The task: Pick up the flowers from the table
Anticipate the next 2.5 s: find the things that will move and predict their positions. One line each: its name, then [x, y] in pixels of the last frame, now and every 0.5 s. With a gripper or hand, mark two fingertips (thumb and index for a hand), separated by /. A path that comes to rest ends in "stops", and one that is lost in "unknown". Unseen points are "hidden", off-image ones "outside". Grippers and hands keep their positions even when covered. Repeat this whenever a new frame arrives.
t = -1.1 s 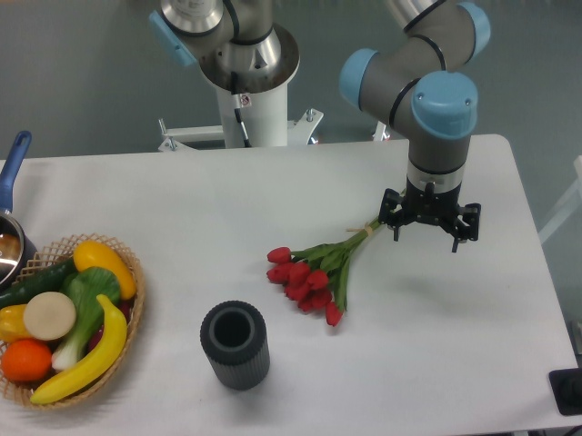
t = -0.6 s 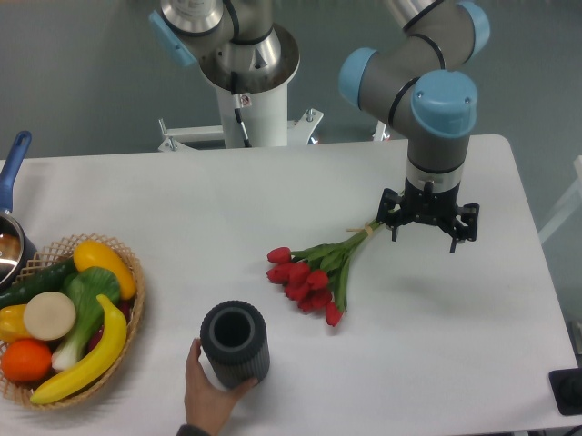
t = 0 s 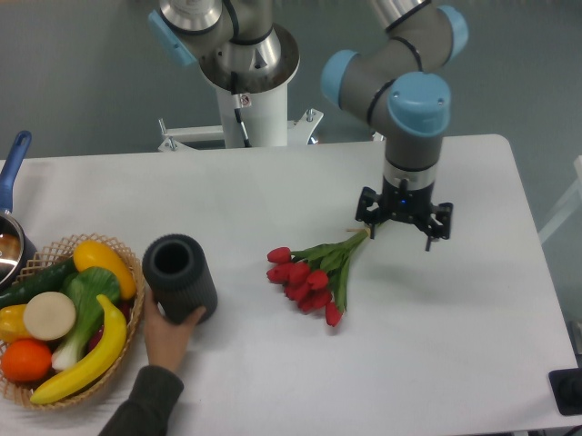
bunch of red tulips: [324, 266] [324, 266] [324, 266] [327, 268] [331, 271] [336, 273]
robot gripper: [372, 239]/[427, 251] [332, 234]/[382, 251] [314, 237]/[360, 257] [319, 245]/[356, 261] [327, 253]/[353, 264] [336, 259]/[353, 266]
human hand: [204, 309]/[149, 290] [185, 351]/[161, 339] outside outside outside outside

